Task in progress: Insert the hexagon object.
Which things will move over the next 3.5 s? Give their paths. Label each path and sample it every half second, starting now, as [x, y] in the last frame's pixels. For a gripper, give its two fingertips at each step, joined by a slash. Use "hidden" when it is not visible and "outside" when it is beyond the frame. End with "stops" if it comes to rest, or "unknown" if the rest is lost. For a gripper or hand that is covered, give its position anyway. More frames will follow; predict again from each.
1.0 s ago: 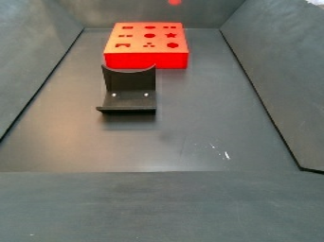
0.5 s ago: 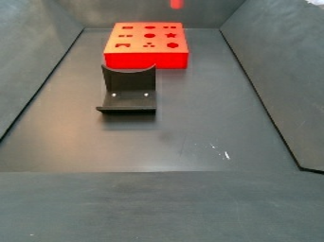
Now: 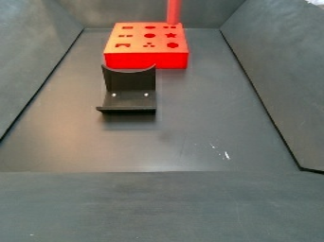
red hexagonal peg: [174, 7] [169, 9] [171, 13] [173, 17] [175, 21] [173, 23] [173, 25] [172, 27]
robot gripper: outside outside outside outside [169, 2]/[182, 3] [167, 4]/[180, 5] [166, 11]/[180, 12] [166, 18]/[179, 20]

